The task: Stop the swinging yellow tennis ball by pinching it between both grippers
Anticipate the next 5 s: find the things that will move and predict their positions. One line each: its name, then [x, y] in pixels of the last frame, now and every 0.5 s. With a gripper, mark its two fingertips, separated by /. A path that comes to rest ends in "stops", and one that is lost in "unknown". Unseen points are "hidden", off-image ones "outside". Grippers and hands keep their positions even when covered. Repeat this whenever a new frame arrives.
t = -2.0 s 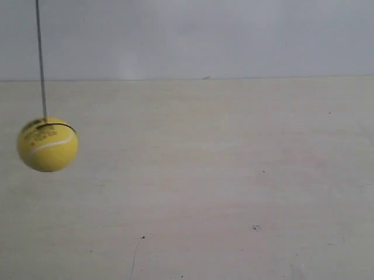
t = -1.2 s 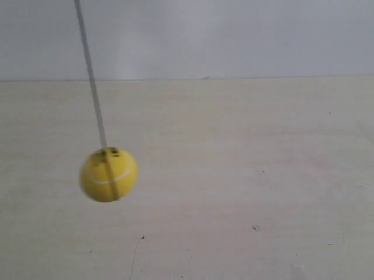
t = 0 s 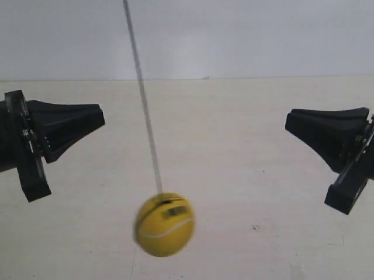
yellow tennis ball: [165, 225] [172, 183] [178, 217] [132, 226] [138, 213] [142, 237] [144, 239] [139, 206] [159, 228] [166, 199] [146, 164]
robot's left gripper: [108, 116]/[109, 118] [120, 151]/[121, 153] [155, 179]/[155, 183] [162, 179]/[162, 183] [160, 178]/[160, 182] [141, 186]/[141, 190] [135, 187]/[136, 190] [89, 141]/[90, 144] [128, 213]/[128, 217] [141, 213]/[141, 218] [142, 190]/[143, 195]
robot's right gripper: [283, 120]/[283, 120] [258, 174]/[258, 174] [257, 174]/[257, 174] [257, 175]/[257, 175] [231, 207]/[231, 207] [216, 205]/[216, 205] [217, 204]/[217, 204] [217, 204]/[217, 204] [214, 205]/[214, 205] [208, 205]/[208, 205] [208, 196]/[208, 196]

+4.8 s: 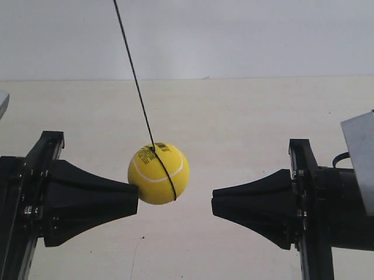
yellow tennis ball: [158, 173] [127, 150] [105, 152] [125, 134] [104, 256] [144, 248] [123, 247] [133, 213] [121, 235] [124, 235] [81, 257]
robot's left gripper: [142, 198]/[142, 203] [139, 179]/[140, 182] [137, 177]/[138, 181] [127, 168]/[128, 171] [125, 179]/[126, 183] [124, 179]/[125, 183] [126, 188]/[127, 192] [102, 168]/[104, 171] [119, 193]/[120, 196] [121, 196]/[122, 200] [121, 197]/[122, 201]
robot's right gripper: [208, 205]/[208, 205] [210, 178]/[210, 178] [210, 178]/[210, 178] [210, 178]/[210, 178] [194, 185]/[194, 185] [182, 213]/[182, 213] [183, 214]/[183, 214] [180, 227]/[180, 227] [182, 200]/[182, 200] [172, 233]/[172, 233] [141, 250]/[141, 250]

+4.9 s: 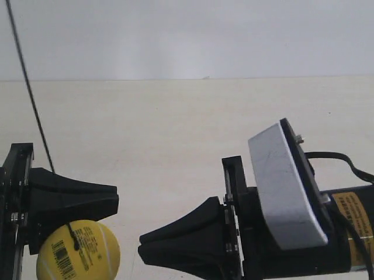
yellow tennis ball: [78, 259] [102, 243] [118, 226] [119, 217] [122, 210] [123, 227] [124, 245] [125, 236] [110, 244] [99, 245] [100, 237]
robot's left gripper: [121, 197]/[122, 201] [114, 196]/[115, 199] [83, 210]/[84, 214] [93, 211]/[94, 216] [101, 214]/[102, 218] [99, 203]/[100, 207] [99, 203]/[100, 207] [99, 203]/[100, 207] [99, 203]/[100, 207] [99, 204]/[100, 208] [87, 193]/[88, 197]
robot's right gripper: [138, 252]/[138, 252] [148, 249]/[148, 249] [151, 234]/[151, 234] [152, 220]/[152, 220] [157, 215]/[157, 215] [116, 222]/[116, 222] [116, 222]/[116, 222] [116, 226]/[116, 226] [116, 226]/[116, 226] [138, 243]/[138, 243] [138, 244]/[138, 244]

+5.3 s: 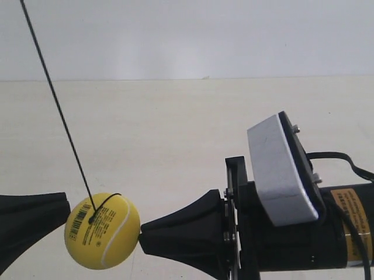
yellow tennis ball: [102, 231] [102, 228] [102, 229] [102, 230] [102, 230] [103, 228] [104, 225] [103, 235] [97, 272] [105, 235] [109, 232]
robot's left gripper: [74, 201]/[75, 205] [82, 216]/[83, 221] [85, 219]/[86, 223] [85, 221]/[86, 225] [85, 221]/[86, 226] [62, 189]/[64, 191] [38, 179]/[40, 181] [35, 178]/[38, 180] [41, 178]/[43, 180] [77, 201]/[79, 204] [88, 227]/[89, 232]
robot's right gripper: [138, 242]/[138, 242] [135, 232]/[135, 232] [132, 230]/[132, 230] [132, 228]/[132, 228] [132, 228]/[132, 228] [179, 201]/[179, 201] [221, 168]/[221, 168] [304, 86]/[304, 86] outside [366, 140]/[366, 140] [261, 221]/[261, 221]

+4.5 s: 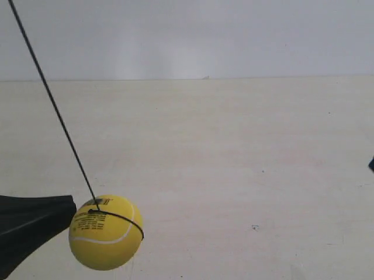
yellow tennis ball: [106, 233] [110, 232] [113, 231] [118, 231] [122, 232] [116, 246] [108, 263] [99, 279] [95, 279] [91, 279] [87, 279]
robot's left gripper: [80, 205]/[81, 208] [89, 231]/[89, 236] [92, 262]/[92, 269] [92, 258]/[92, 264] [89, 233]/[90, 238] [88, 228]/[89, 233] [89, 237]/[90, 243] [89, 236]/[90, 241] [89, 236]/[89, 241] [81, 219]/[82, 223] [85, 226]/[86, 231]
robot's right gripper: [360, 148]/[360, 148] [253, 228]/[253, 228] [189, 279]/[189, 279] [181, 271]/[181, 271] [169, 239]/[169, 239] [152, 236]/[152, 236] [150, 255]/[150, 255] [150, 266]/[150, 266] [150, 267]/[150, 267] [150, 270]/[150, 270] [150, 270]/[150, 270]

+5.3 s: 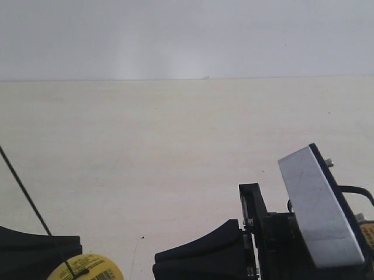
yellow tennis ball: [85, 279] [89, 270] [100, 261] [109, 267] [113, 279] [114, 279] [114, 279] [114, 279] [115, 279] hidden hidden
robot's left gripper: [86, 246]/[87, 250] [77, 258]/[78, 263] outside [65, 270]/[66, 277] outside outside outside outside outside outside [66, 244]/[67, 248]
robot's right gripper: [151, 271]/[151, 271] [153, 270]/[153, 270] [150, 271]/[150, 271] [146, 249]/[146, 249] [141, 274]/[141, 274] outside [137, 269]/[137, 269] [141, 254]/[141, 254] outside outside outside

